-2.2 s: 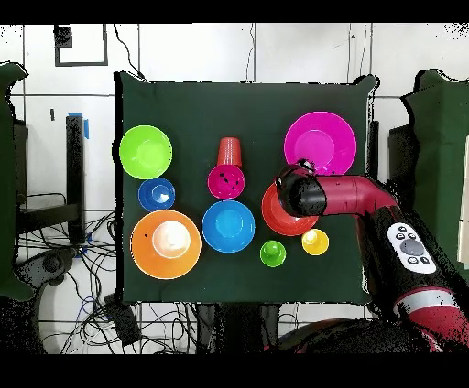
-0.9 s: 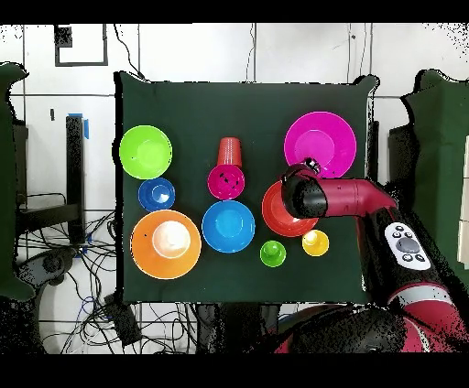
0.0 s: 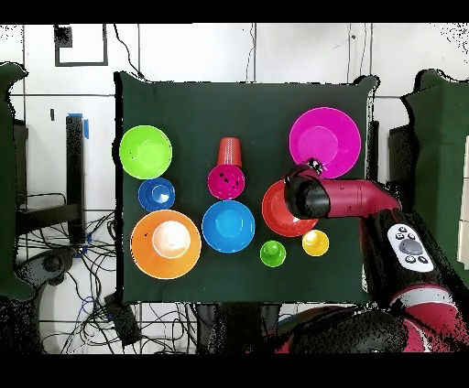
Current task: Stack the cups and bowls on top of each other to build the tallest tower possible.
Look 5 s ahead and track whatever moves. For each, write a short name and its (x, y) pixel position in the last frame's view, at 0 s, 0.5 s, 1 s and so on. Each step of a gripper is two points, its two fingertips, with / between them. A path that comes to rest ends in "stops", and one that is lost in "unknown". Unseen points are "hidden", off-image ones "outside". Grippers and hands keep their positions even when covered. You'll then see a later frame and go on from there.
large magenta bowl: (325, 143) (330, 141) (334, 142) (331, 134) (330, 126) (322, 119) (307, 122) (297, 136) (310, 153) (320, 177) (317, 198)
gripper: (298, 166)/(299, 165) (302, 163)/(302, 163) (302, 156)/(302, 156) (298, 146)/(298, 146) (297, 141)/(297, 141) (289, 137)/(289, 137) (277, 143)/(277, 143) (267, 159)/(267, 159) (274, 171)/(274, 171) (282, 189)/(282, 189) (280, 207)/(280, 207)

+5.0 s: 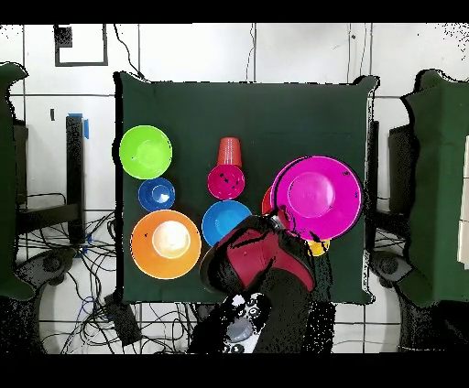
large magenta bowl: (317, 198) (314, 205) (299, 205) (287, 205) (274, 203) (257, 206) (247, 208) (256, 212) (262, 210) (259, 208) (247, 207)
gripper: (280, 208)/(280, 208) (276, 213)/(276, 213) (264, 215)/(264, 215) (251, 215)/(251, 215) (242, 214)/(242, 214) (226, 221)/(226, 221) (213, 225)/(213, 225) (222, 223)/(222, 223) (229, 219)/(229, 219) (225, 217)/(225, 217) (213, 216)/(213, 216)

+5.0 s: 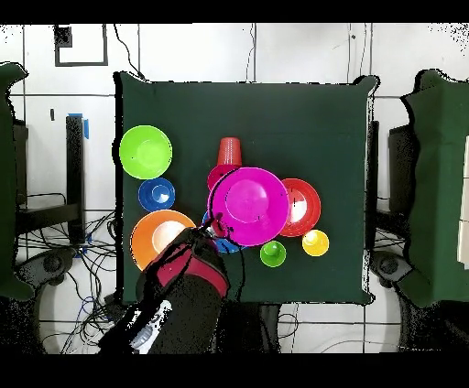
large magenta bowl: (248, 207) (234, 203) (237, 201) (236, 200) (238, 200) (240, 200) (232, 200) (225, 197) (224, 195) (223, 193) (224, 191)
gripper: (214, 217)/(214, 217) (201, 214)/(201, 214) (206, 211)/(206, 211) (205, 210)/(205, 210) (206, 210)/(206, 210) (208, 209)/(208, 209) (200, 209)/(200, 209) (193, 208)/(193, 208) (193, 207)/(193, 207) stops

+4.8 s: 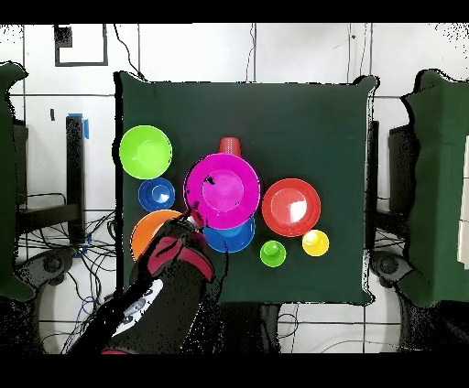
gripper: (193, 205)/(193, 205) (197, 204)/(197, 204) (201, 203)/(201, 203) (200, 201)/(200, 201) (196, 197)/(196, 197) (196, 197)/(196, 197) (200, 197)/(200, 197) (194, 200)/(206, 195) stops

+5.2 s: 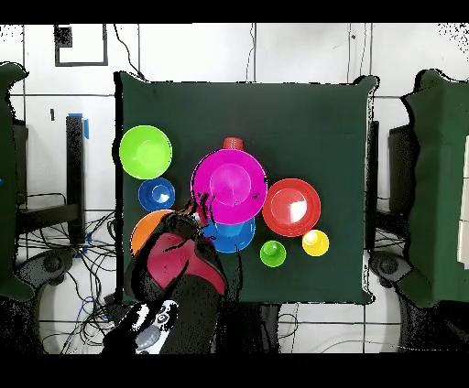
gripper: (190, 201)/(203, 197) (186, 209)/(200, 205) (185, 218)/(199, 213) (186, 221)/(200, 217) (187, 220)/(200, 216) (194, 224)/(208, 221) (213, 237)/(228, 235) (237, 253)/(252, 252) (250, 267)/(264, 265) (247, 276)/(260, 272) (247, 289)/(259, 285)

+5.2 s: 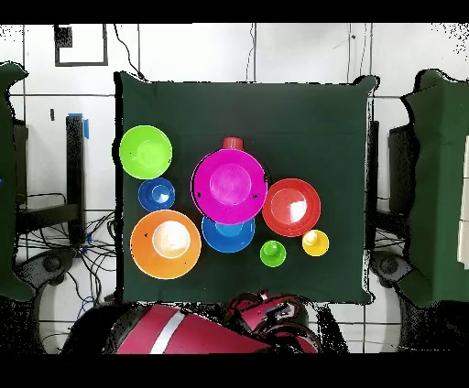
gripper: (249, 295)/(262, 291) (253, 302)/(265, 299) (252, 299)/(264, 296) (251, 290)/(264, 287) (254, 283)/(266, 280) (254, 277)/(267, 274) (257, 268)/(270, 265) (256, 263)/(270, 260) (257, 268)/(271, 265) (260, 276)/(273, 272) (265, 271)/(278, 268)

